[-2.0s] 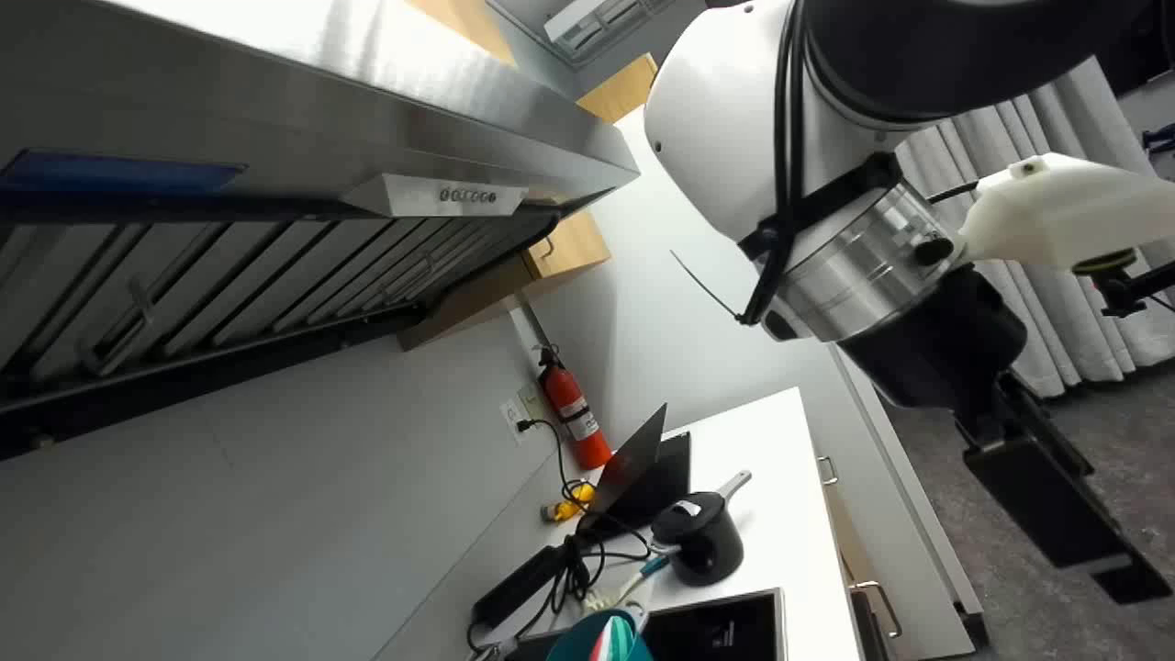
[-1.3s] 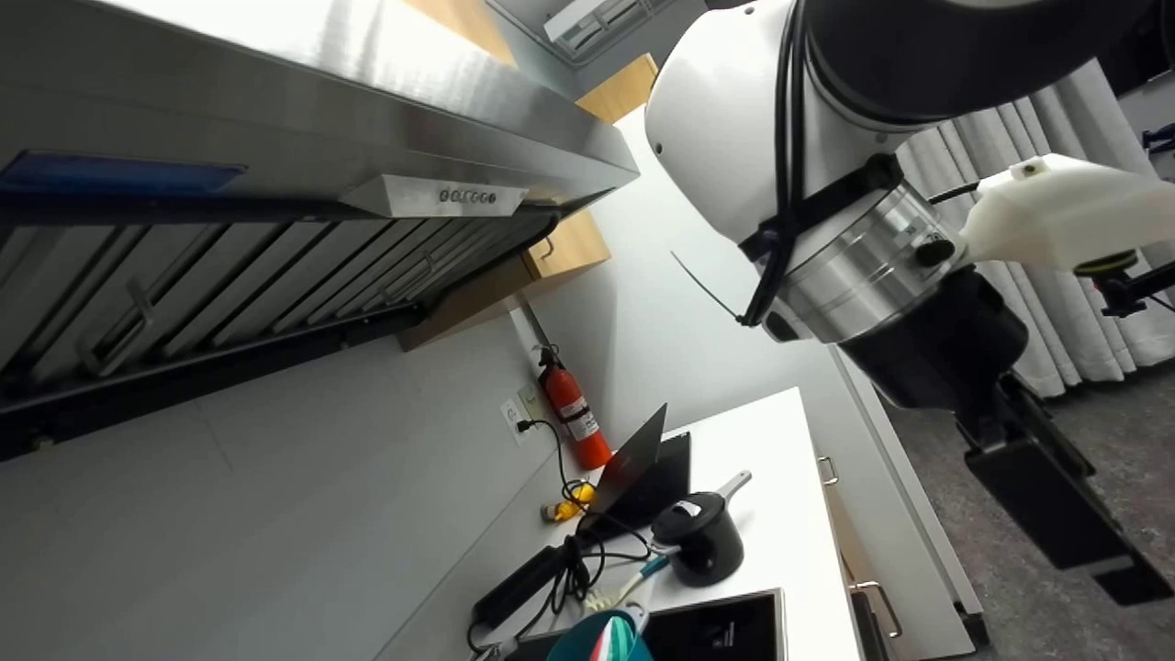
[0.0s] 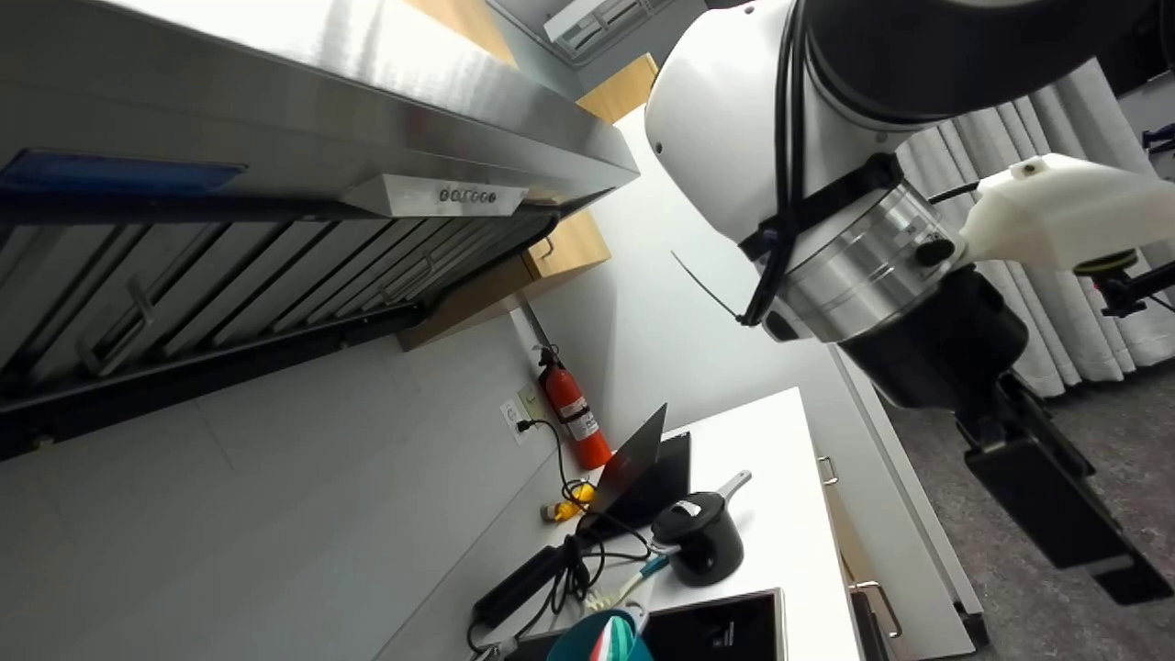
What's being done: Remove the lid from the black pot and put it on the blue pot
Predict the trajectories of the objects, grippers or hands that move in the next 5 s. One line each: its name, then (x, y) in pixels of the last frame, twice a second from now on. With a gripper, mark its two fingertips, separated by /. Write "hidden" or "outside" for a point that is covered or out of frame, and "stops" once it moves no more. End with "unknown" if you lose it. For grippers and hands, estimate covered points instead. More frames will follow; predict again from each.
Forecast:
gripper: (1072, 474)/(1134, 583) (1072, 474)/(1134, 583) (1072, 474)/(1134, 583) (1071, 473)/(1135, 581) (1030, 478)/(1075, 583) (998, 491)/(1011, 596) (998, 491)/(1008, 597) (983, 470)/(982, 563) (900, 420)/(885, 490) (819, 415)/(793, 474) (809, 415)/(782, 473)

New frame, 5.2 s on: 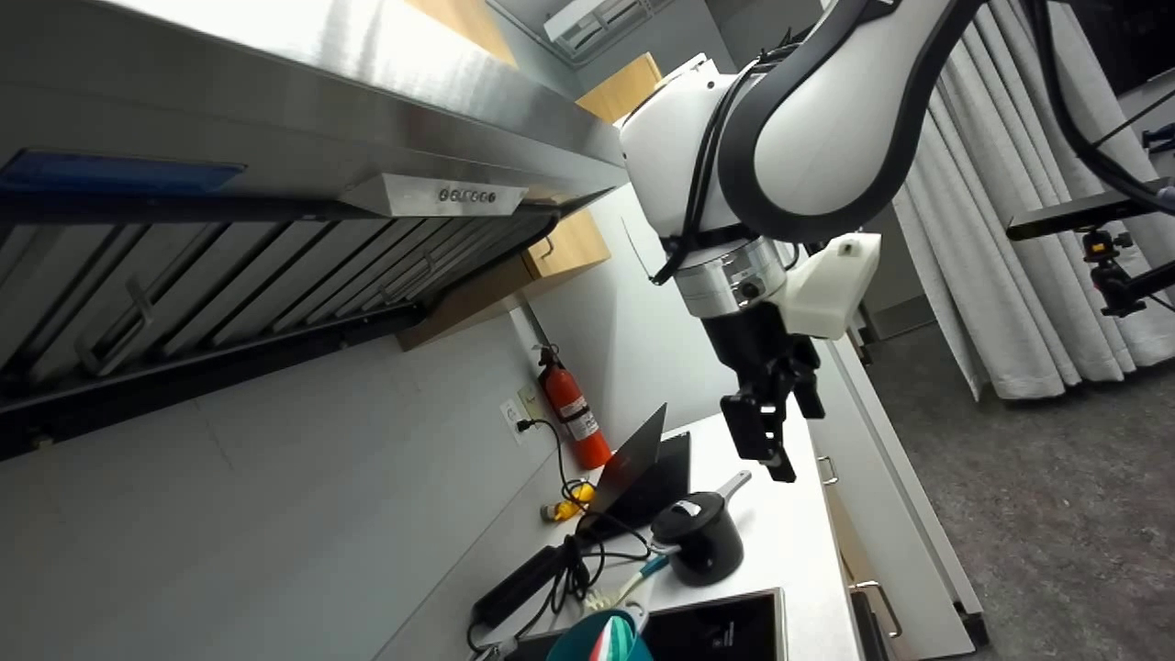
gripper: (812, 417)/(785, 475) (805, 422)/(776, 478) (763, 419)/(727, 469) (736, 429)/(697, 475) (721, 441)/(680, 484) (714, 445)/(673, 486) (705, 455)/(665, 494) (710, 475)/(670, 515) (705, 471)/(665, 509) (703, 482)/(665, 519) (693, 495)/(678, 510)

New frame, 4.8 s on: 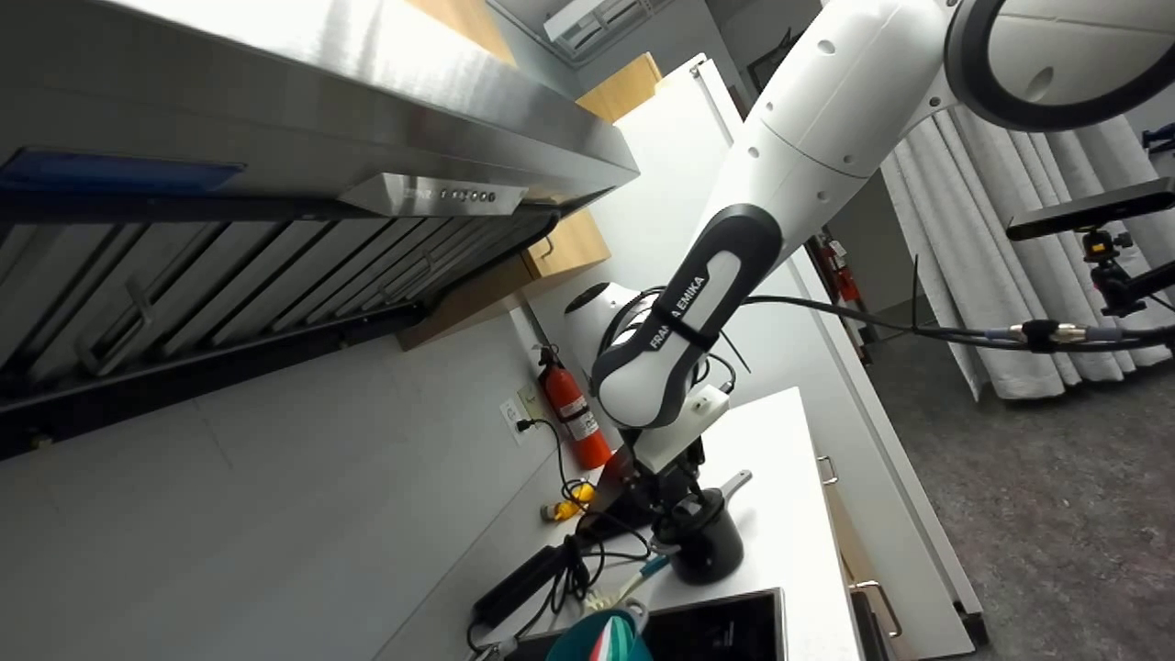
dark round pot lid: (688, 516) (690, 513) (666, 504) (639, 497) (615, 520) (606, 540) (601, 567) (596, 595) (591, 622) (591, 629) (591, 636)
gripper: (697, 492)/(672, 517) (689, 497)/(683, 503) (670, 485)/(664, 491) (636, 482)/(629, 488) (615, 503)/(608, 510) (602, 522)/(596, 530) (596, 554)/(590, 563) (587, 590)/(580, 600) (586, 603)/(579, 614) (583, 608)/(576, 619) (579, 616)/(572, 626)

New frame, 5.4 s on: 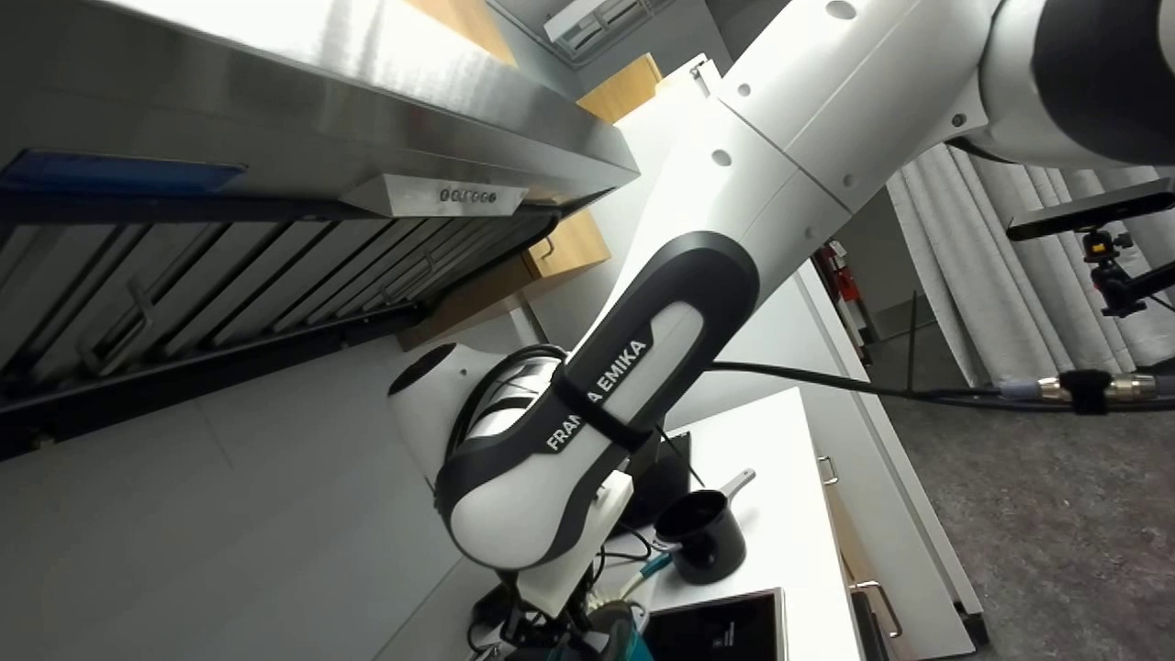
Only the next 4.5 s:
gripper: (586, 629)/(580, 640) (598, 610)/(574, 653) (600, 582)/(558, 653) (587, 568)/(543, 635) (613, 585)/(571, 656) (672, 561)/(633, 633) (739, 524)/(700, 597) (798, 512)/(756, 588) (825, 520)/(773, 593) (828, 516)/(769, 584)

